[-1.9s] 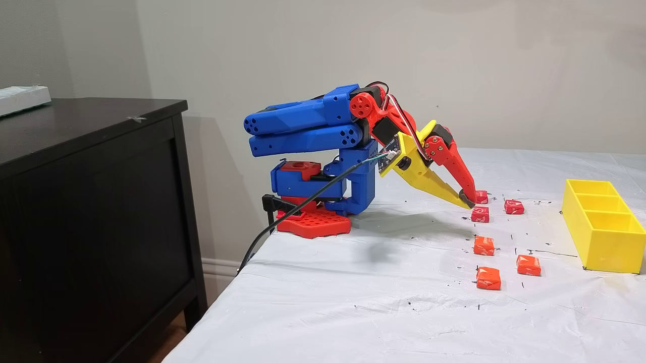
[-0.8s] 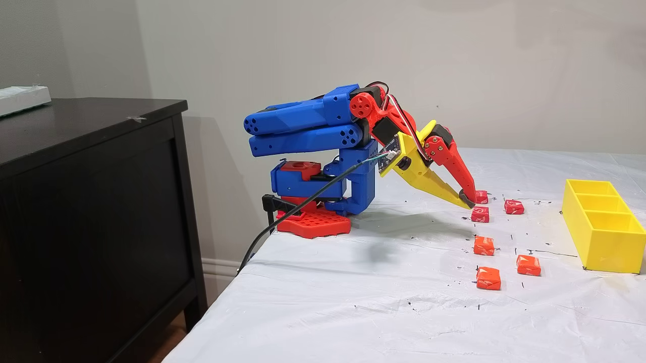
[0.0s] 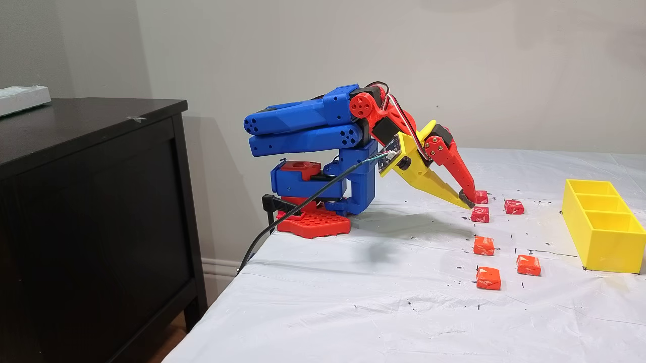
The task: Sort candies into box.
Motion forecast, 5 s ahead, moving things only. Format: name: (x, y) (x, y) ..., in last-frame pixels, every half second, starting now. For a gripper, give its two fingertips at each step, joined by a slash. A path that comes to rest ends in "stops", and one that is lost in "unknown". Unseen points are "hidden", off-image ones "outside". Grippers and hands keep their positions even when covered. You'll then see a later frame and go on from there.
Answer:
yellow and red gripper: (468, 208)/(473, 206) (463, 210)/(468, 208) (457, 213)/(462, 211) (456, 185)/(462, 183) (458, 166)/(464, 164) (460, 166)/(469, 164) (463, 168)/(476, 167) (458, 180)/(482, 179) (456, 186)/(494, 182) (456, 189)/(502, 184) (458, 192)/(507, 187)

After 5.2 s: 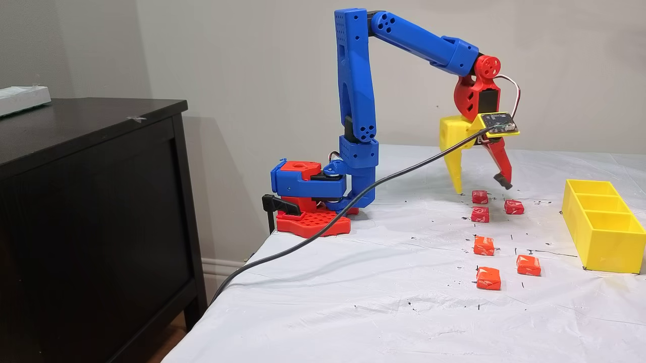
red wrapped candy: (479, 197) (477, 197) (475, 197) (504, 182) (541, 164) (577, 146) (582, 157) (583, 164) (585, 173) hidden hidden
yellow and red gripper: (459, 194)/(509, 188) (462, 197)/(497, 193) (464, 201)/(485, 198) (495, 188)/(513, 183) (532, 172)/(552, 164) (570, 155)/(591, 145) (575, 166)/(596, 157) (577, 173)/(598, 165) (579, 185)/(600, 175) (573, 186)/(604, 174) (573, 186)/(613, 168)

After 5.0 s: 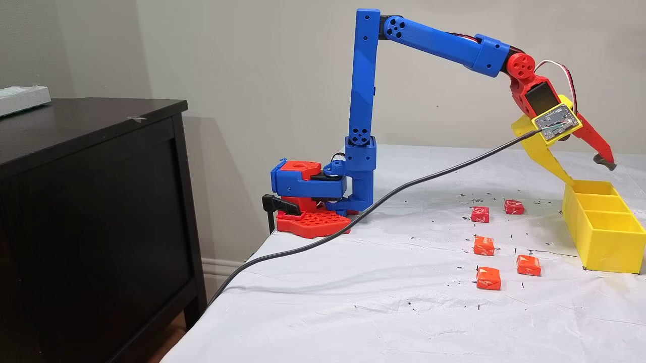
red wrapped candy: (514, 207) (514, 207) (514, 207) (514, 207) (514, 207) (513, 207) (513, 207) (512, 207) (540, 180) (574, 155) (598, 168)
yellow and red gripper: (573, 186)/(613, 168) (571, 161)/(578, 159) (528, 164)/(535, 162) (516, 179)/(537, 177) (505, 193)/(539, 191) (498, 203)/(537, 201) (499, 207)/(530, 205) (500, 210)/(522, 208) (530, 187)/(551, 181) (566, 164)/(587, 156) (589, 177)/(611, 169)

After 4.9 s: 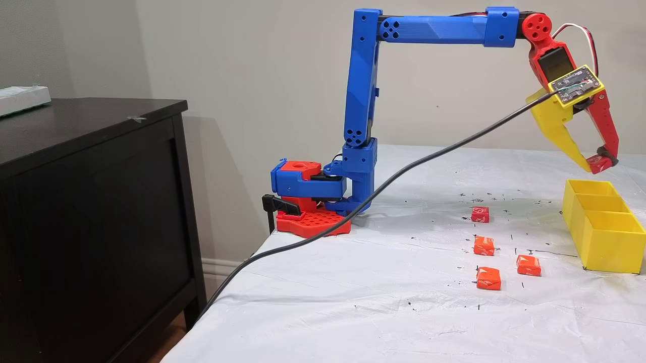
red wrapped candy: (599, 163) (596, 187) (589, 189) hidden hidden hidden hidden hidden hidden hidden hidden
yellow and red gripper: (591, 172)/(612, 163) (585, 196)/(609, 190) (580, 198)/(604, 193) (578, 196)/(617, 190) (554, 176)/(576, 172) (499, 175)/(507, 174) (472, 187)/(499, 186) (466, 201)/(520, 195) (461, 209)/(517, 206) (461, 217)/(509, 216) (466, 218)/(503, 218)

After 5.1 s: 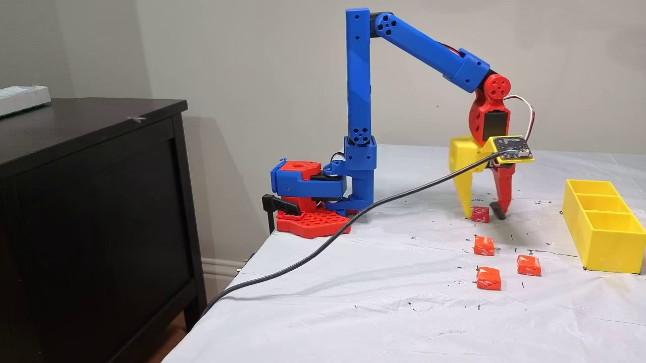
red wrapped candy: (480, 215) (472, 213) (504, 177) (575, 169) (592, 192) hidden hidden hidden hidden hidden hidden
yellow and red gripper: (467, 218)/(502, 218) (461, 218)/(480, 217) (495, 185)/(514, 181) (565, 178)/(588, 172) (581, 201)/(605, 195) (588, 209)/(620, 203) (592, 212)/(634, 207) (580, 211)/(614, 207) (565, 208)/(586, 206) (549, 206)/(557, 205) (510, 217)/(522, 217)

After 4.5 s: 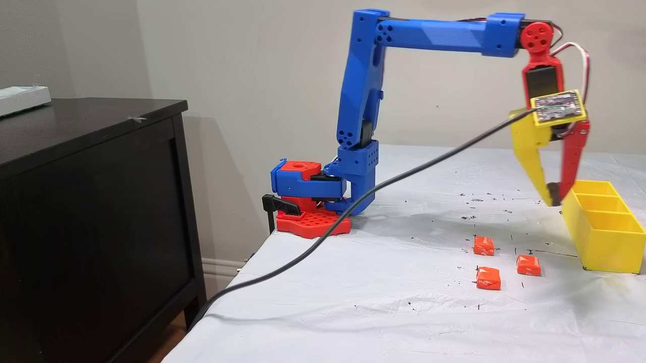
orange wrapped candy: (483, 245) (483, 245) (483, 245) (483, 245) (483, 245) (483, 245) (483, 245) (497, 234) (538, 190) (575, 153) (583, 158)
yellow and red gripper: (549, 206)/(557, 205) (510, 217)/(522, 217) (477, 227)/(496, 228) (468, 229)/(508, 233) (465, 233)/(515, 236) (467, 244)/(513, 247) (467, 250)/(511, 252) (485, 241)/(509, 240) (528, 198)/(551, 192) (568, 162)/(589, 151) (576, 167)/(597, 158)

